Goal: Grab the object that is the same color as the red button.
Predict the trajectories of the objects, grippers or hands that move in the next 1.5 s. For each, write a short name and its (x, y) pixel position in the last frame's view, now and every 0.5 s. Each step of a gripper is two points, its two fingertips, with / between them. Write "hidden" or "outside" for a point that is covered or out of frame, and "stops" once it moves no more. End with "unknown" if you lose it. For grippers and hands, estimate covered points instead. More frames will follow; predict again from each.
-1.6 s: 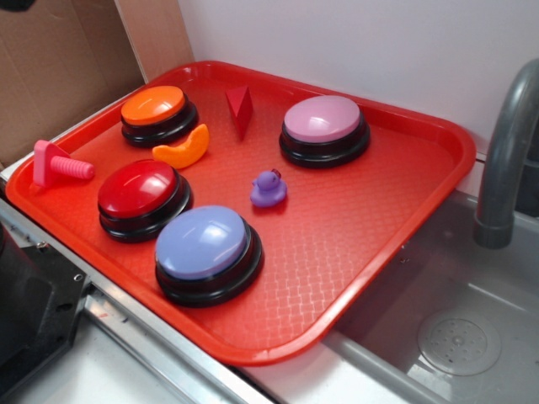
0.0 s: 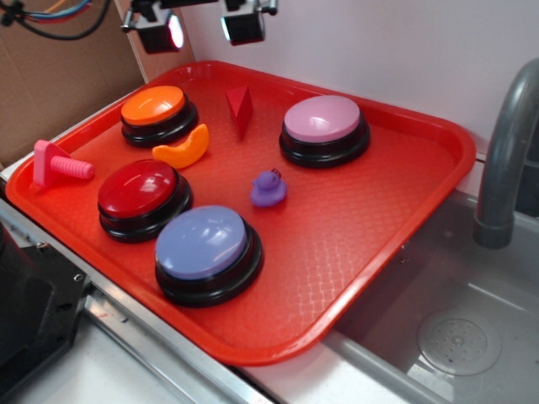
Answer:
robot's right gripper: (181, 56)/(246, 46) (212, 91)/(270, 81) (221, 123)/(275, 111) (228, 131)/(261, 122)

